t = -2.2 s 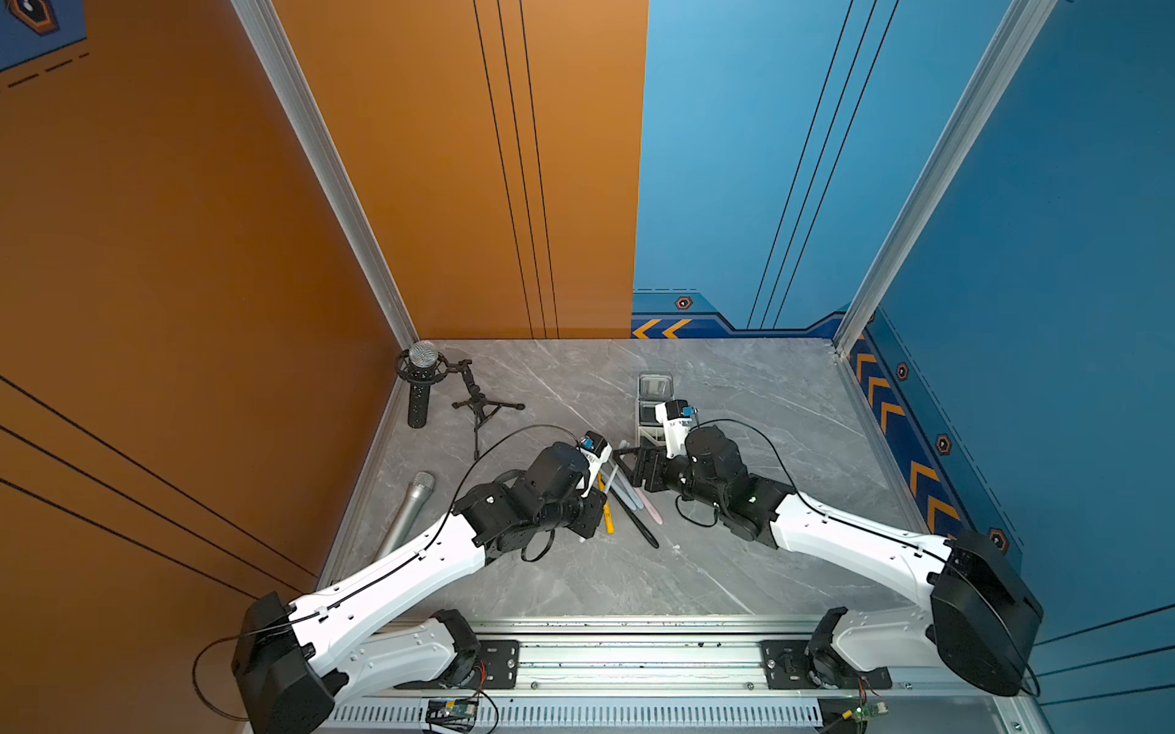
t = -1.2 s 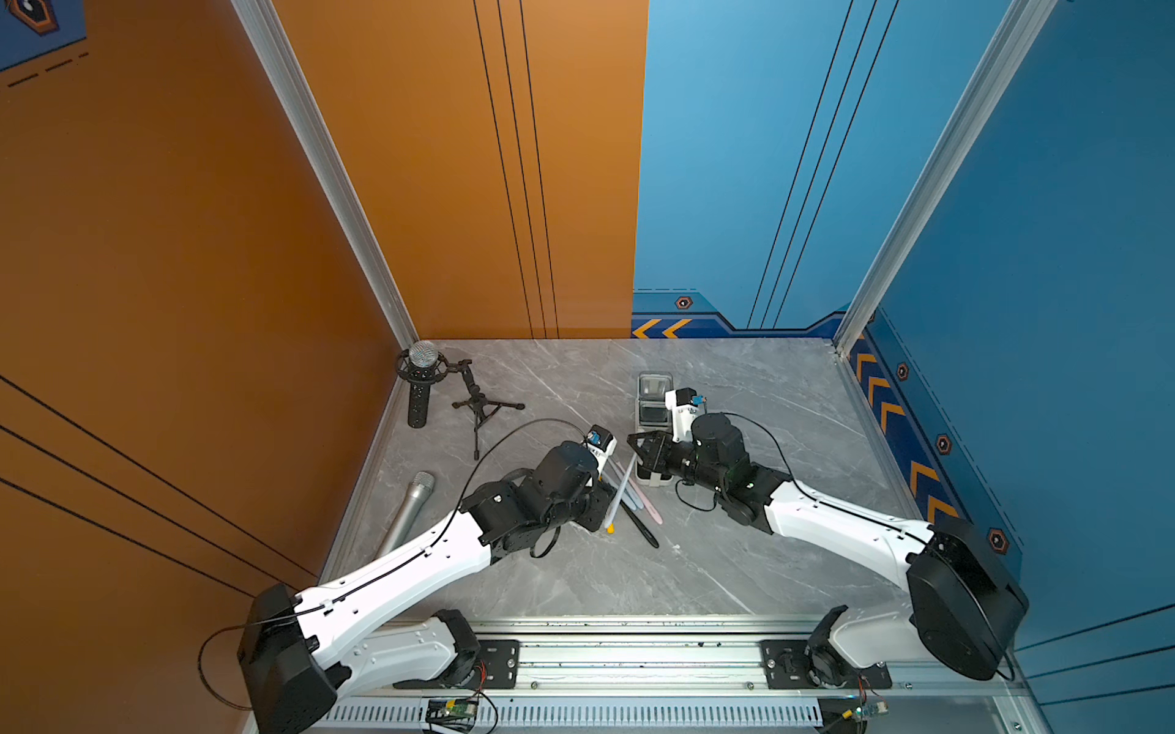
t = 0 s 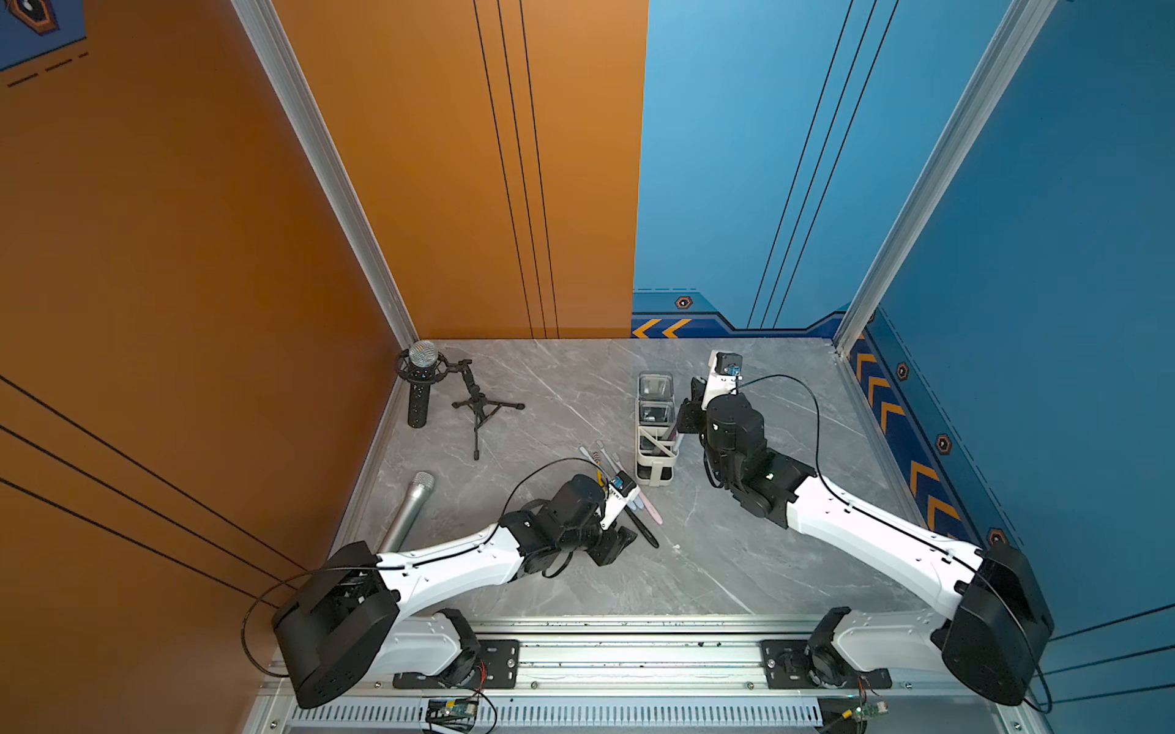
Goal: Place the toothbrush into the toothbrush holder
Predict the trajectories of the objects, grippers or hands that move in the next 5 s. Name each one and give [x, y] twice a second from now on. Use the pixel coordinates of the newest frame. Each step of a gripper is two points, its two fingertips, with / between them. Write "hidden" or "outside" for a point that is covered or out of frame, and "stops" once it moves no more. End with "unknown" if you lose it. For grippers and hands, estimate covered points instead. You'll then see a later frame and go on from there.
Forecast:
robot's left gripper: [617, 519]/[635, 538] [620, 513]/[638, 532] [620, 511]/[638, 531] [617, 514]/[635, 533] [616, 514]/[634, 534] [614, 513]/[632, 534] [610, 509]/[630, 530] [593, 503]/[616, 518] [597, 497]/[620, 505] [598, 489]/[621, 494] [575, 484]/[601, 489]
robot's right gripper: [695, 380]/[698, 380] [689, 376]/[692, 376] [675, 372]/[678, 372] [667, 377]/[670, 377] [658, 389]/[661, 389] [654, 395]/[659, 394] [643, 397]/[670, 394] [660, 380]/[695, 379] [710, 422]/[743, 425] [689, 471]/[718, 467] [651, 516]/[674, 506]

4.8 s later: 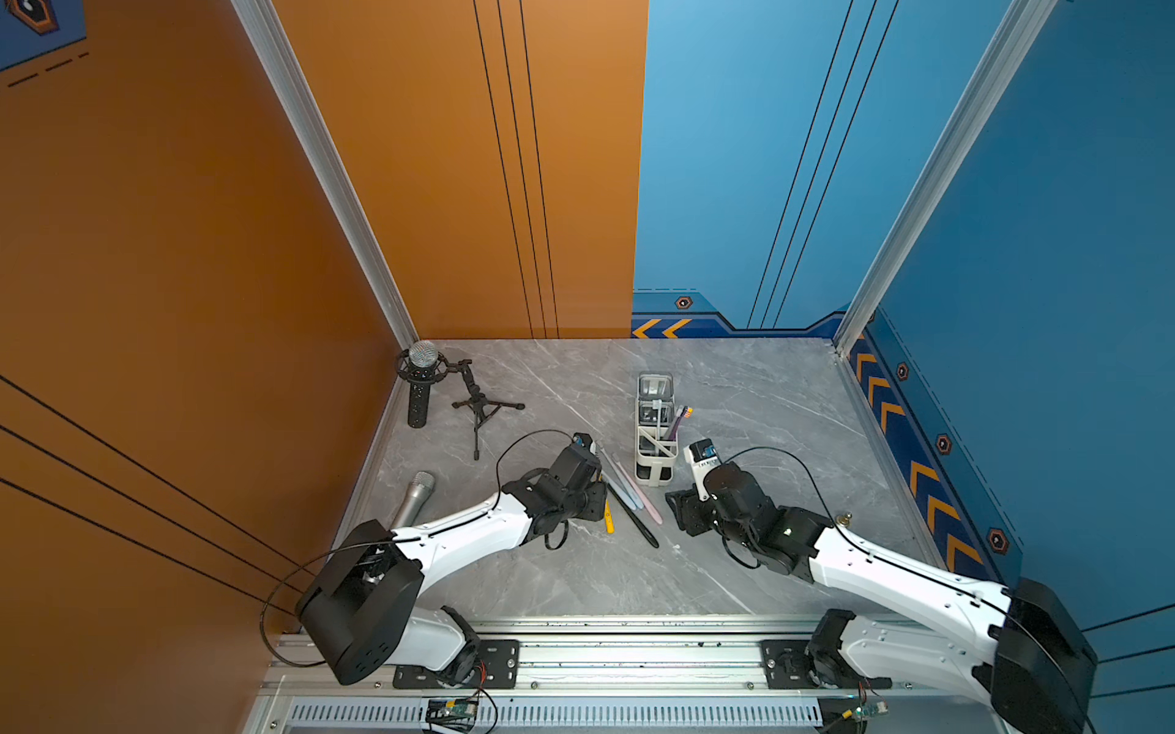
black toothbrush: [633, 517] [633, 517] [631, 514] [628, 510] [625, 504] [620, 497] [619, 494] [621, 487] [624, 483] [627, 487] [633, 471]
robot's left gripper: [580, 491]/[605, 495] [573, 479]/[599, 484] [567, 482]/[593, 486] [565, 483]/[592, 487] [565, 484]/[592, 488] [569, 488]/[595, 492] [579, 490]/[604, 492] [595, 483]/[619, 483] [609, 467]/[630, 466] [623, 463]/[625, 463] [629, 434]/[630, 434]
robot's right gripper: [667, 497]/[692, 488] [634, 524]/[654, 512] [633, 524]/[648, 514] [635, 524]/[642, 520] [632, 520]/[636, 517] [630, 517]/[633, 515] [630, 511]/[633, 510] [630, 503]/[633, 501] [633, 499]/[636, 497] [636, 499]/[636, 499] [674, 475]/[705, 466]

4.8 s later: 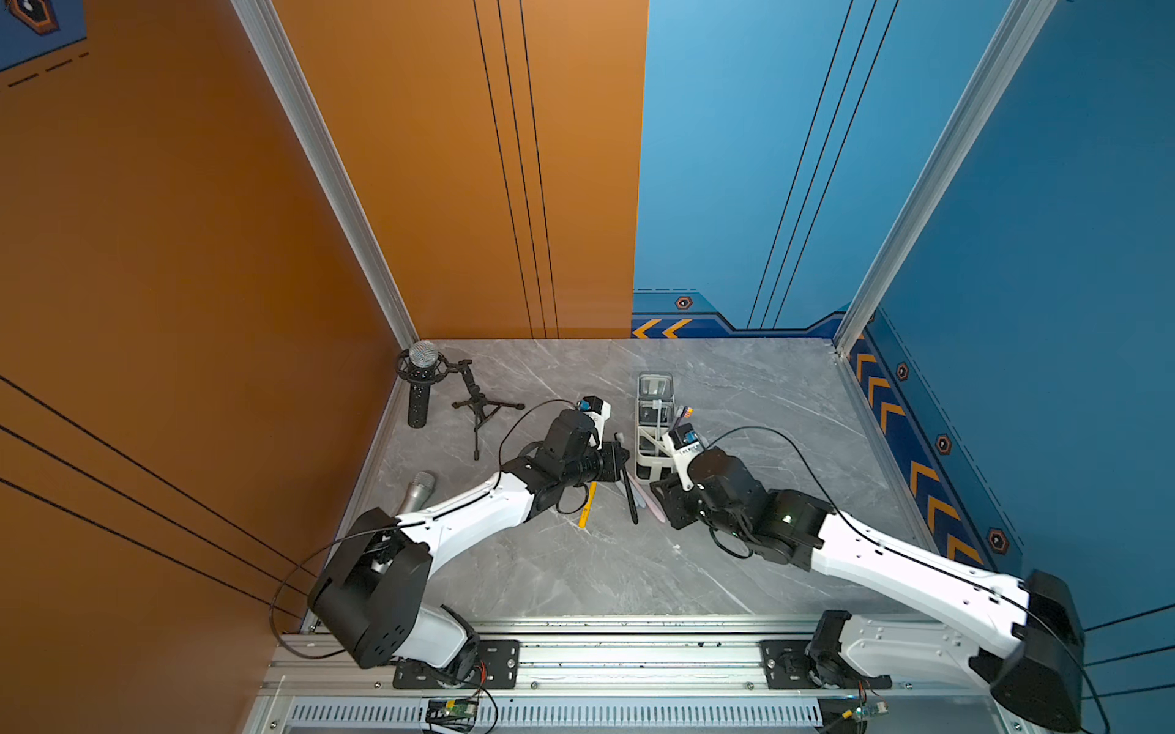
black toothbrush: [628, 490] [643, 433] [659, 402] [669, 410] [666, 415] hidden hidden hidden [665, 433] stops
robot's left gripper: [626, 454]/[627, 454] [644, 381]/[646, 382] [668, 380]/[670, 381] [683, 391]/[685, 392] [679, 395]/[681, 396] [677, 402]/[678, 403] [672, 410]/[674, 411] [669, 421]/[670, 422] [663, 419]/[675, 428] [666, 412]/[681, 423] [625, 437]/[643, 449]
robot's right gripper: [652, 486]/[669, 478] [713, 478]/[747, 476] [738, 473]/[774, 477] [734, 477]/[770, 480] stops

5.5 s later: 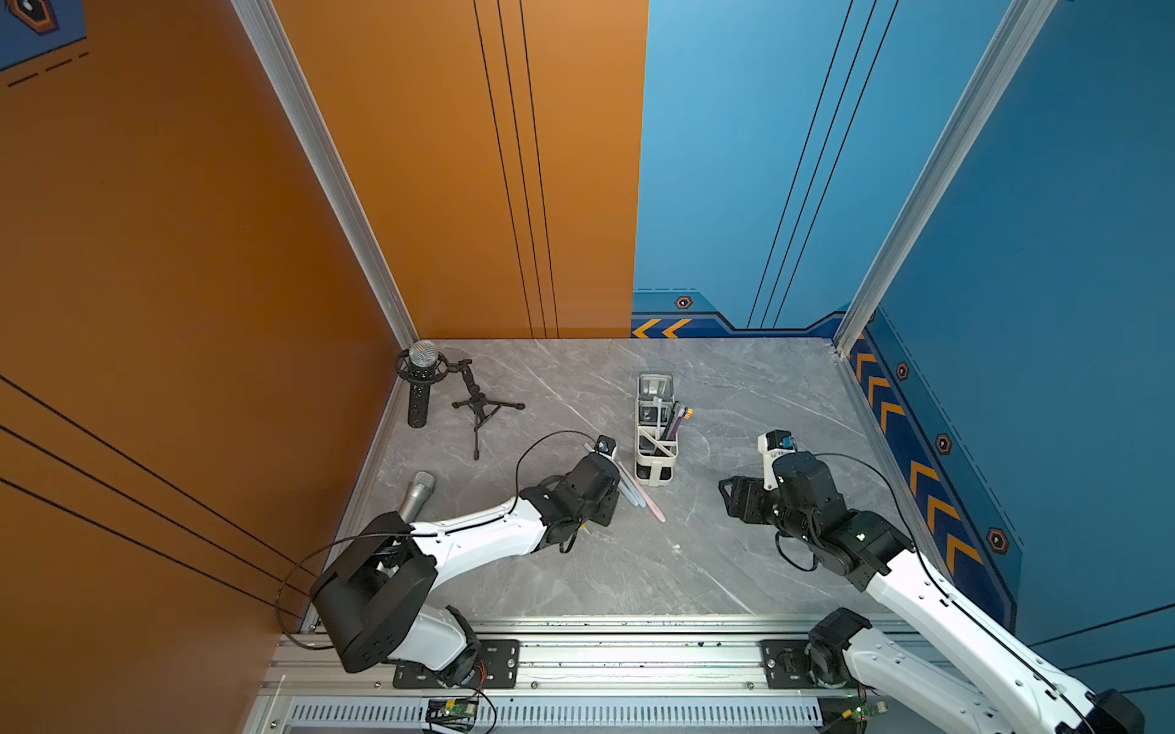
yellow toothbrush: [591, 495] [591, 495] [591, 495] [589, 495] [585, 495] [582, 483] [588, 475] [601, 477] [615, 482] stops
light gray toothbrush: [611, 477] [611, 477] [611, 477] [612, 478] [613, 482] [611, 480] [574, 497] [551, 514] stops
robot's left gripper: [595, 485]/[610, 491] [587, 488]/[599, 491] [590, 484]/[600, 486] [591, 485]/[595, 486] [585, 487]/[589, 488] [583, 476]/[586, 477] [581, 463]/[585, 464] [605, 471]/[608, 473] [615, 482]/[619, 484] stops
robot's right gripper: [721, 485]/[755, 488] [723, 483]/[757, 486] [726, 482]/[760, 486] [728, 483]/[761, 487] [723, 486]/[756, 490] [700, 487]/[728, 487] [674, 478]/[700, 474] [641, 473]/[666, 464] [621, 463]/[644, 455] [620, 452]/[625, 451] [622, 444]/[624, 443]

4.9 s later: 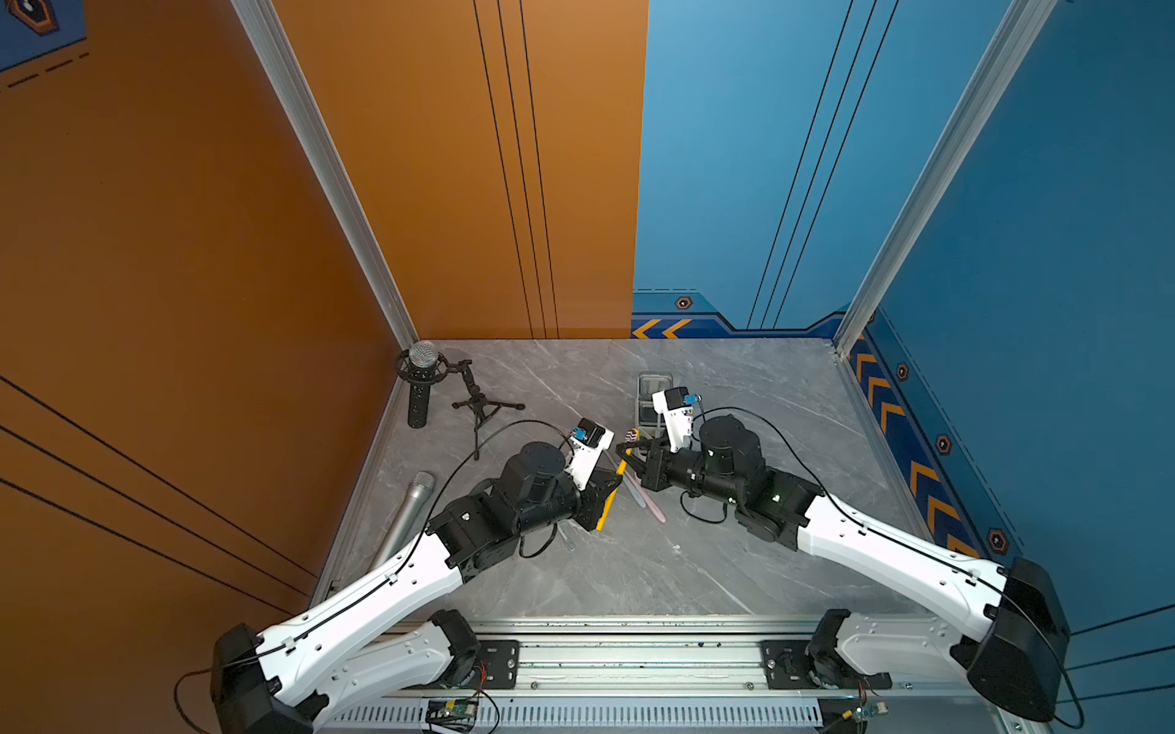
yellow toothbrush: [617, 483] [635, 453] [654, 423] [658, 417] hidden hidden hidden hidden hidden hidden [650, 433]
robot's left gripper: [617, 476]/[620, 479] [591, 476]/[612, 490] [587, 467]/[610, 480] [587, 465]/[610, 478] [583, 464]/[607, 477] [581, 463]/[606, 476] [580, 462]/[605, 475] [577, 463]/[602, 475] [575, 464]/[601, 477] [561, 463]/[589, 472] [546, 473]/[575, 475]
robot's right gripper: [619, 447]/[621, 447] [651, 419]/[653, 418] [658, 389]/[661, 389] [662, 385]/[665, 385] [659, 387]/[662, 387] [648, 403]/[651, 402] [645, 406]/[650, 405] [638, 409]/[654, 406] [630, 406]/[654, 401] [655, 386]/[686, 384] [659, 416]/[692, 411]

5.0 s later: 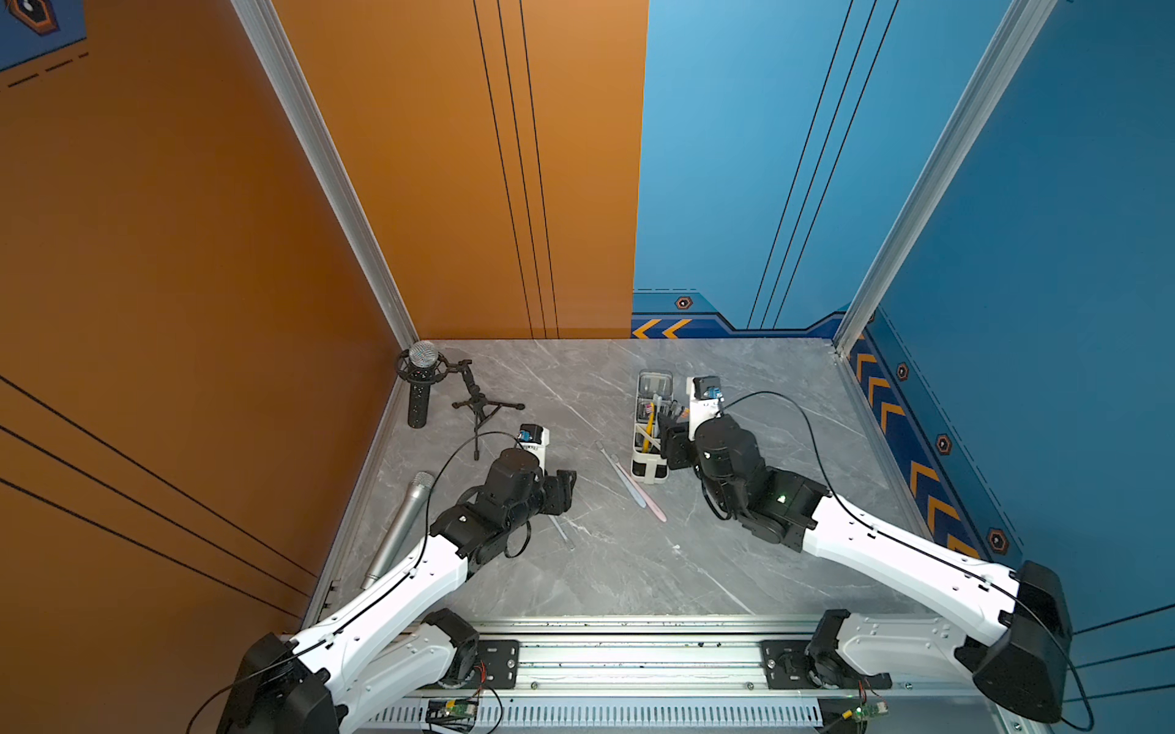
light gray toothbrush: [551, 514] [551, 514] [551, 514] [552, 514] [552, 514] [553, 513] [565, 496] [589, 470] [612, 449] [622, 444] [626, 446]
robot's left gripper: [546, 473]/[575, 475] [521, 483]/[550, 481] [508, 484]/[538, 480] [511, 486]/[540, 480] [507, 482]/[536, 476] [506, 484]/[535, 477] [506, 482]/[535, 474] [534, 469]/[562, 472] [596, 461]/[619, 489] [612, 460]/[631, 493] [622, 461]/[639, 496]
robot's right gripper: [659, 416]/[692, 411] [599, 498]/[628, 484] [575, 531]/[603, 512] [567, 557]/[593, 535] [575, 545]/[591, 532] [573, 541]/[584, 532] [578, 531]/[580, 530] [617, 490]/[619, 489] [635, 481]/[637, 481] [646, 474]/[648, 474] [652, 479]/[654, 479]

